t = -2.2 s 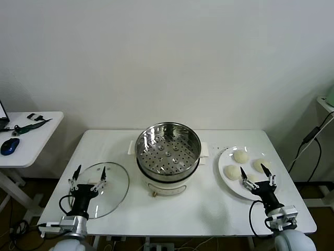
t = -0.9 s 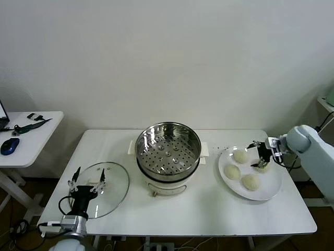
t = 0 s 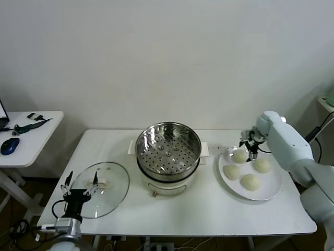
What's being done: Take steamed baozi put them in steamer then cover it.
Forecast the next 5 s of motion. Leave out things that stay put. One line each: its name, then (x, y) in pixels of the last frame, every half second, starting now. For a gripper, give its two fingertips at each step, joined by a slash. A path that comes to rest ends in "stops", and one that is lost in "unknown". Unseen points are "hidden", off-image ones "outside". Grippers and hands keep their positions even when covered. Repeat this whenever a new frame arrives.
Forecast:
white baozi: (241, 156) (240, 157) (241, 156) (240, 151) (231, 125) (200, 127) (174, 130) (171, 137) (169, 142) stops
robot's left gripper: (71, 171)/(95, 172) (70, 172)/(94, 172) (70, 173)/(94, 172) (65, 176)/(90, 175) (64, 179)/(89, 178) (65, 181)/(89, 180) (64, 181)/(89, 181) (64, 182)/(90, 182) (65, 184)/(90, 183) (67, 183)/(92, 182) (71, 182)/(96, 182)
robot's right gripper: (240, 149)/(247, 164) (239, 152)/(246, 167) (240, 152)/(246, 165) (240, 144)/(247, 157) (221, 118)/(232, 130) (182, 119)/(197, 126) (163, 134)/(180, 135) (161, 143)/(178, 143) (162, 141)/(180, 141) (180, 123)/(197, 132) (227, 136)/(235, 155)

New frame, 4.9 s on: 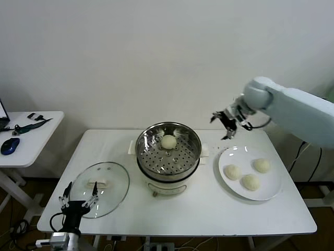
white baozi: (232, 172) (232, 172) (232, 172) (232, 171) (233, 169) (228, 150) (202, 126) (170, 130) (155, 145) (154, 154) (154, 155)
robot's left gripper: (71, 182)/(95, 182) (71, 184)/(96, 184) (69, 186)/(94, 186) (69, 187)/(94, 186) (70, 186)/(94, 185) (71, 184)/(96, 183) (75, 182)/(100, 182) stops
robot's right gripper: (220, 130)/(229, 147) (240, 155)/(244, 173) (235, 163)/(238, 180) (232, 167)/(236, 183) (233, 165)/(236, 179) (229, 144)/(231, 158) (200, 118)/(202, 132) (166, 128)/(168, 142) (154, 143)/(157, 157) (153, 147)/(157, 164) (165, 137)/(170, 154)

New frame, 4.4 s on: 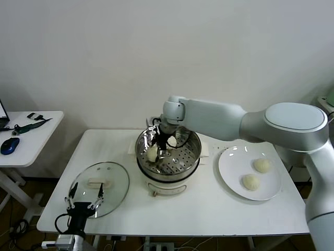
white baozi: (251, 182) (251, 182) (251, 182) (251, 182) (251, 182) (251, 182) (249, 177) (238, 155) (213, 133) (192, 149) (174, 162)
robot's left gripper: (77, 183)/(101, 183) (77, 182)/(101, 183) (79, 181)/(104, 182) (78, 181)/(102, 183) (76, 183)/(100, 184) (76, 185)/(100, 186) (77, 185)/(102, 186) (77, 186)/(102, 188) (78, 190)/(102, 191) stops
robot's right gripper: (153, 147)/(157, 164) (159, 140)/(164, 158) (199, 134)/(204, 152) (240, 158)/(247, 176) (252, 171)/(259, 189) (251, 175)/(258, 193) (249, 176)/(255, 190) (235, 148)/(246, 160) (200, 127)/(215, 134) (171, 148)/(187, 148) (167, 165)/(184, 163)

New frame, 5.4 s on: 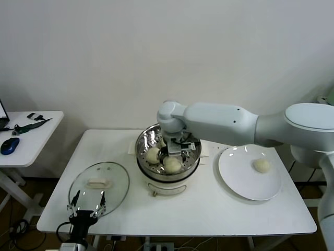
white baozi: (262, 165) (262, 165) (262, 165) (262, 165) (262, 165) (262, 165) (261, 163) (259, 152) (239, 140) (207, 135) (185, 139)
robot's left gripper: (79, 191)/(104, 191) (84, 188)/(108, 190) (87, 187)/(110, 189) (84, 189)/(108, 191) (80, 192)/(104, 194) (78, 193)/(103, 195) (78, 193)/(102, 195) (77, 194)/(101, 195) (82, 192)/(106, 194) (86, 191)/(110, 194) (87, 193)/(111, 196)
robot's right gripper: (164, 165)/(184, 164) (175, 140)/(194, 146) (223, 130)/(234, 147) (259, 146)/(267, 163) (269, 156)/(275, 172) (265, 159)/(270, 175) (261, 161)/(266, 175) (261, 155)/(265, 168) (239, 121)/(242, 134) (201, 114)/(204, 128) (184, 136)/(188, 150)

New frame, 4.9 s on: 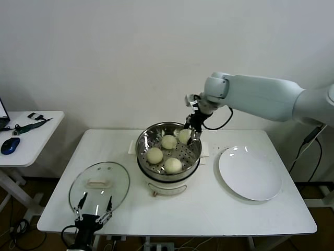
white baozi: (185, 136) (183, 151) stops
robot's left gripper: (87, 193)/(111, 196) (85, 192)/(109, 195) (86, 192)/(110, 195) (86, 191)/(110, 194) (85, 189)/(109, 192) (80, 185)/(105, 188) (72, 177)/(97, 182) (75, 169)/(88, 182) (89, 174)/(93, 187) (93, 172)/(97, 185) (96, 165)/(99, 177)
robot's right gripper: (186, 132)/(189, 146) (183, 146)/(186, 160) (184, 145)/(187, 159) (182, 139)/(186, 156) (184, 126)/(186, 144) (193, 112)/(186, 130) (214, 111)/(199, 125) (234, 126)/(218, 135) (247, 142)/(229, 148) (256, 149)/(238, 153) (257, 151)/(238, 155)

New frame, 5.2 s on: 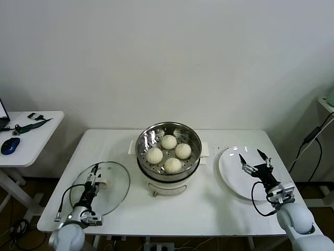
glass lid with white handle: (100, 189) (92, 182) (84, 174) (83, 165) (109, 152) (133, 149) (157, 147) (172, 146) (169, 147) stops
robot's left gripper: (96, 164)/(100, 175) (98, 168)/(100, 172) (89, 163)/(90, 164) (77, 144)/(78, 146) (103, 131)/(104, 132) (141, 128)/(141, 129) (167, 124)/(167, 126) (172, 125)/(172, 127) (170, 126)/(170, 127) (170, 128)/(170, 129) (171, 129)/(171, 131)
robot's right gripper: (257, 152)/(238, 157) (258, 153)/(240, 158) (261, 152)/(243, 157) (263, 152)/(244, 157) (260, 151)/(242, 156) (263, 153)/(244, 158) (268, 155)/(249, 160) (270, 156)/(251, 161) stops

